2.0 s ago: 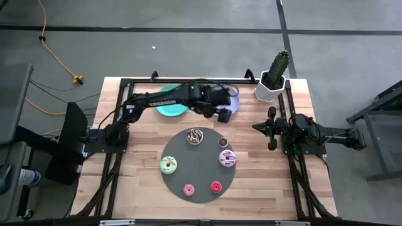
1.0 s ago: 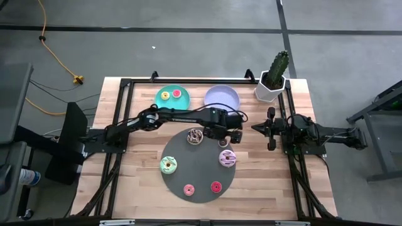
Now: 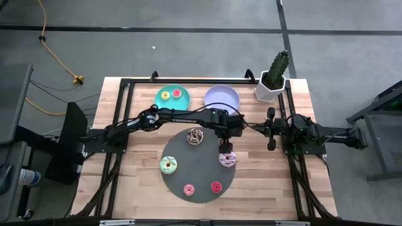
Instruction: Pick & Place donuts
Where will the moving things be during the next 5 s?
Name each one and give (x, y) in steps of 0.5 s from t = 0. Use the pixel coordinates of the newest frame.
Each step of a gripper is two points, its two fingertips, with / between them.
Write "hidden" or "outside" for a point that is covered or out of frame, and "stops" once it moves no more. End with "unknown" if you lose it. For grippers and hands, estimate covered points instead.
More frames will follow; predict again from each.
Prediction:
robot's left gripper: (230, 134)/(230, 147) (234, 134)/(227, 146) (235, 138)/(224, 148) (232, 140)/(221, 149) (230, 137)/(219, 145) (229, 138)/(218, 147) (228, 139)/(219, 146) (227, 140)/(220, 145) (227, 137)/(221, 143) (224, 130)/(221, 138) (212, 119)/(212, 126)

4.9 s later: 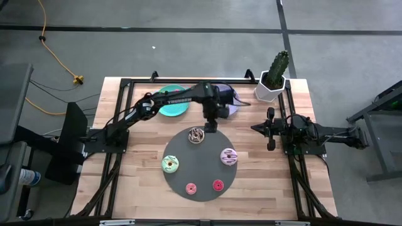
robot's left gripper: (213, 122)/(213, 129) (207, 112)/(208, 118) (197, 96)/(201, 101) (184, 84)/(191, 88) (182, 84)/(189, 87) (170, 67)/(179, 69) (162, 92)/(170, 94) (165, 104)/(173, 104) (161, 105)/(169, 104) (159, 101)/(171, 101) (167, 98)/(179, 100)

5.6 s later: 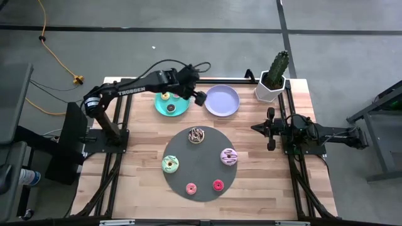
robot's left gripper: (194, 93)/(205, 99) (204, 120)/(211, 131) (203, 147)/(208, 159) (186, 170)/(196, 177) (186, 182)/(192, 192) (191, 188)/(191, 201) (191, 181)/(191, 194) (192, 180)/(191, 197) (191, 180)/(186, 195) (193, 179)/(188, 194) (195, 182)/(190, 197)

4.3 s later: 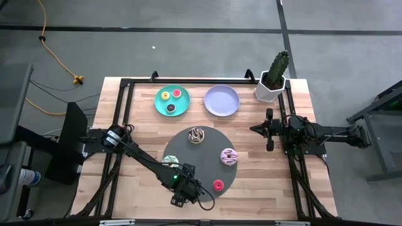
robot's left gripper: (191, 179)/(186, 194) (195, 181)/(189, 197) (194, 183)/(190, 195) (193, 185)/(190, 195) (189, 187)/(186, 197) (191, 181)/(193, 192) (198, 160)/(205, 166) (188, 125)/(196, 130) (179, 105)/(186, 111) stops

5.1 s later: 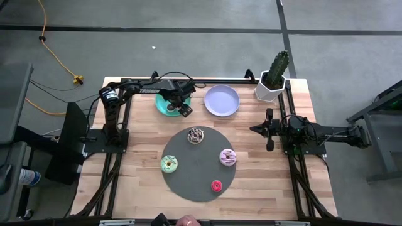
robot's left gripper: (178, 103)/(183, 109) (177, 100)/(185, 110) (179, 91)/(186, 102) (188, 89)/(195, 100) (202, 109)/(206, 122) (210, 132)/(214, 147) (216, 155)/(217, 171) (222, 172)/(217, 188) (223, 178)/(214, 192) (224, 180)/(215, 193) (223, 182)/(213, 193)

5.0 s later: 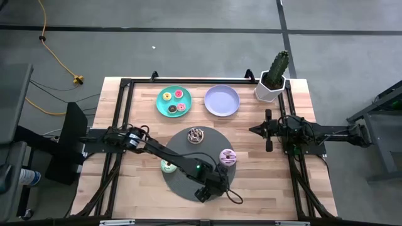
robot's left gripper: (224, 182)/(214, 194) (223, 182)/(214, 195) (222, 180)/(214, 194) (219, 183)/(214, 192) (220, 183)/(216, 191) (222, 174)/(221, 183) (213, 139)/(215, 147) (193, 103)/(197, 110) (180, 94)/(185, 100) (169, 102)/(174, 107) (169, 100)/(174, 105)

